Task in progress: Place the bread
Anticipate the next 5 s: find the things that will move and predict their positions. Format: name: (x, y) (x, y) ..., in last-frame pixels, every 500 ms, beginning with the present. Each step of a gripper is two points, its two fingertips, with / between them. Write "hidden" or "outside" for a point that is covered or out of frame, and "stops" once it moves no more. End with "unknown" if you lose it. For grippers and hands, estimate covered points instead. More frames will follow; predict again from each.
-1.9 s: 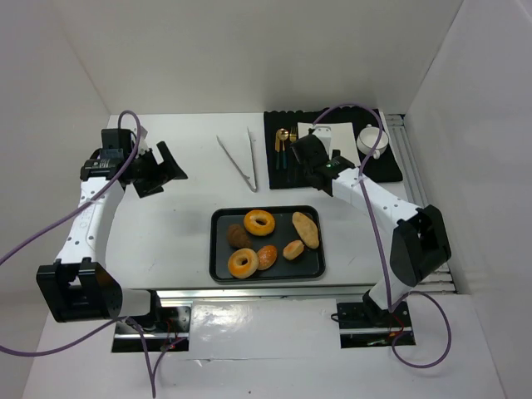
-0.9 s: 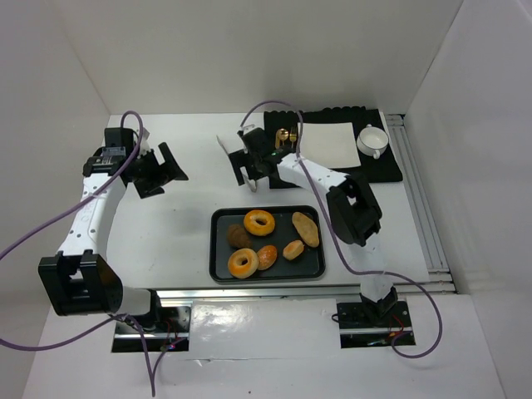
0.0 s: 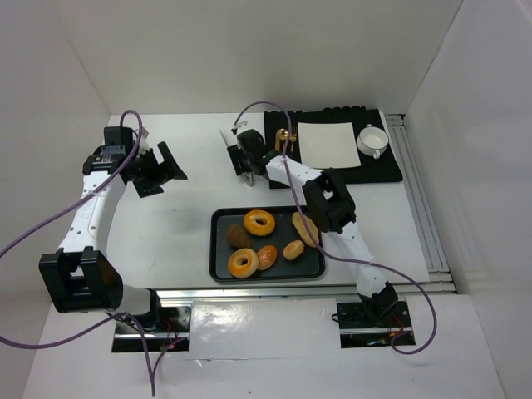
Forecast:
metal tongs: (239, 156) (237, 150) (267, 177) (291, 206) (292, 225) (292, 227) (291, 228) (308, 201) (337, 151) (341, 146) (342, 159)
orange glazed bagel: (259, 223) (259, 223) (259, 223) (259, 223) (259, 223) (259, 223) (259, 223) (278, 186) (323, 134) (333, 135) (335, 136)
robot's right gripper: (237, 168)/(252, 162) (239, 160)/(242, 158) (260, 165)/(264, 163) (293, 215)/(297, 214) (292, 229)/(300, 228) (293, 230)/(305, 230) (291, 233)/(301, 233) (308, 208)/(316, 208) (337, 154)/(344, 156) (338, 150)/(350, 154) (346, 152)/(358, 155)

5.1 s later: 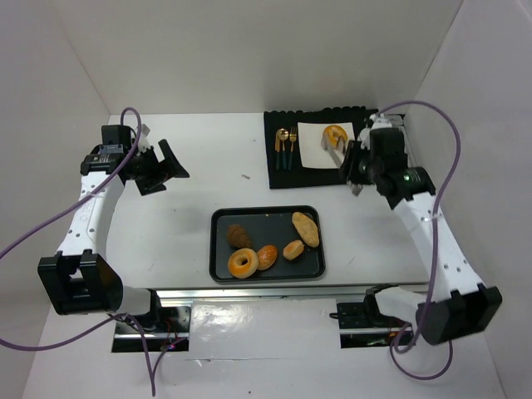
metal tongs: (343, 163) (326, 228) (328, 238) (328, 234) (324, 236) (320, 238) (319, 215) (318, 165) (320, 140) (321, 139) (314, 198)
long flat bread: (306, 229) (305, 229) (305, 231) (306, 230) (307, 229) (306, 229) (303, 208) (308, 154) (316, 131) (316, 137) (316, 137)
robot's right gripper: (341, 171)/(353, 172) (326, 235)/(338, 235) (329, 243)/(341, 243) (330, 239)/(344, 238) (324, 242)/(339, 240) (318, 244)/(333, 242) (320, 230)/(331, 228) (317, 168)/(328, 168) (316, 146)/(326, 147) (315, 142)/(328, 143) (314, 212)/(327, 212)

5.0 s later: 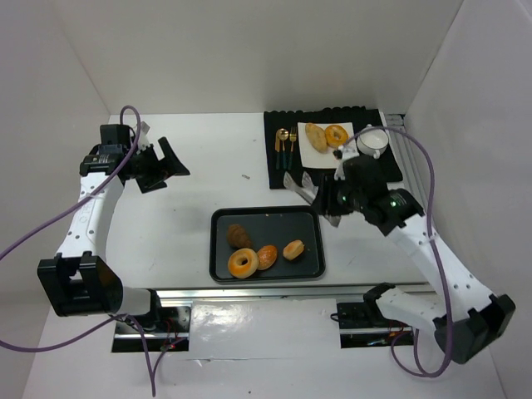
metal tongs: (313, 198) (323, 244) (321, 254) (327, 201) (333, 156) (340, 157) (340, 159) (334, 150) (275, 161) (245, 160) (239, 160)
small oval bread roll: (293, 249) (293, 250) (293, 251) (304, 203) hidden hidden hidden hidden (342, 151) stops
robot's right gripper: (313, 205)/(326, 204) (319, 249)/(333, 250) (322, 261)/(331, 260) (329, 197)/(336, 198) (335, 160)/(342, 161) (336, 163)/(346, 164) (331, 167)/(346, 168) (329, 152)/(345, 154) (265, 172)/(280, 168) (241, 169)/(254, 166) (242, 151)/(266, 149)

